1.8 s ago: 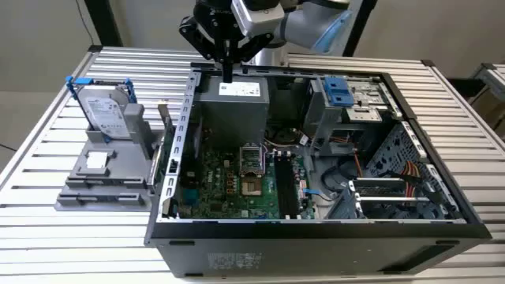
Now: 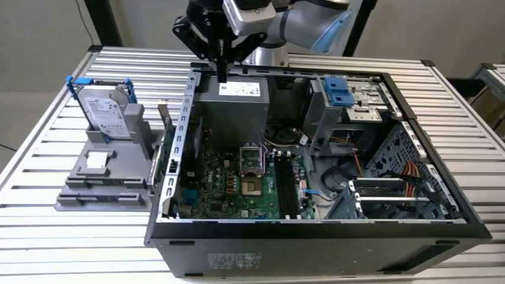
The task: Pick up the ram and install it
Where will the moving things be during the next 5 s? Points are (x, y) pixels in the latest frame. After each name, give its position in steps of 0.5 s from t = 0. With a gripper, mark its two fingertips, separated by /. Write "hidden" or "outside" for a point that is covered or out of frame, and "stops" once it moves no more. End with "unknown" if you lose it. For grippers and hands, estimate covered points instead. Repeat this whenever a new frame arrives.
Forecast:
gripper: (223, 79)/(223, 79) (220, 79)/(220, 79) (218, 79)/(218, 79) (217, 79)/(217, 79) (215, 79)/(215, 79) (214, 79)/(214, 79) (213, 79)/(213, 79) stops

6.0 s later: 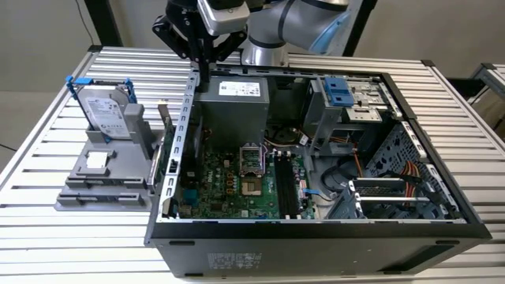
gripper: (206, 79)/(206, 79) (205, 79)/(205, 79) (203, 79)/(203, 79) (202, 79)/(202, 79) (200, 78)/(200, 78) (199, 78)/(199, 78) (197, 78)/(197, 78) (196, 78)/(196, 78) (195, 78)/(195, 78) stops

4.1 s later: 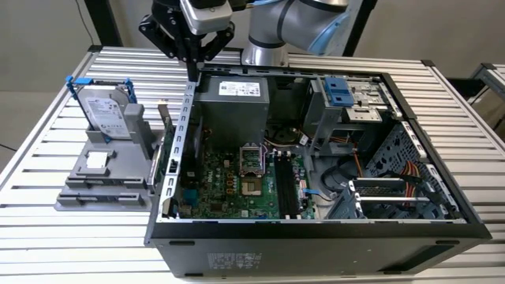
gripper: (195, 78)/(195, 78) (193, 78)/(193, 78) (191, 78)/(191, 78) (188, 78)/(188, 78) (185, 78)/(185, 78) (182, 77)/(182, 77) (179, 77)/(179, 77) (176, 77)/(176, 77) (173, 77)/(173, 77) (170, 77)/(170, 77) (168, 77)/(168, 77)

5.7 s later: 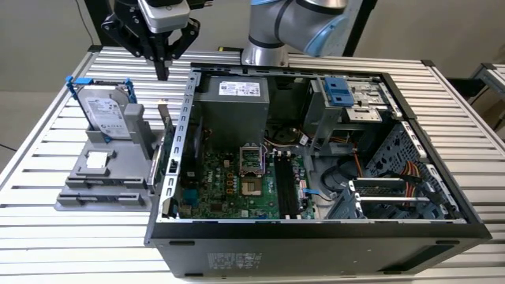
gripper: (164, 77)/(164, 77) (160, 76)/(160, 76) (157, 76)/(157, 76) (155, 76)/(155, 76) (152, 75)/(152, 75) (149, 75)/(149, 75) (146, 75)/(146, 75) (143, 75)/(143, 75) (141, 75)/(141, 75) (138, 75)/(138, 75) (136, 74)/(136, 74)

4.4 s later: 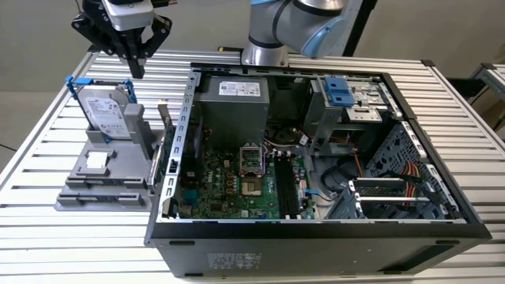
gripper: (139, 75)/(139, 75) (137, 74)/(137, 74) (135, 74)/(135, 74) (132, 74)/(132, 74) (130, 74)/(130, 74) (127, 74)/(127, 74) (124, 74)/(124, 74) (122, 73)/(122, 73) (119, 73)/(119, 73) (117, 73)/(117, 73) (115, 73)/(115, 73)

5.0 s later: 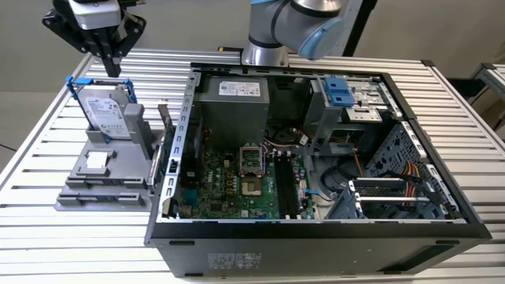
gripper: (115, 73)/(115, 73) (112, 73)/(112, 73) (110, 73)/(110, 73) (108, 73)/(108, 73) (105, 72)/(105, 72) (103, 72)/(103, 72) (101, 72)/(101, 72) stops

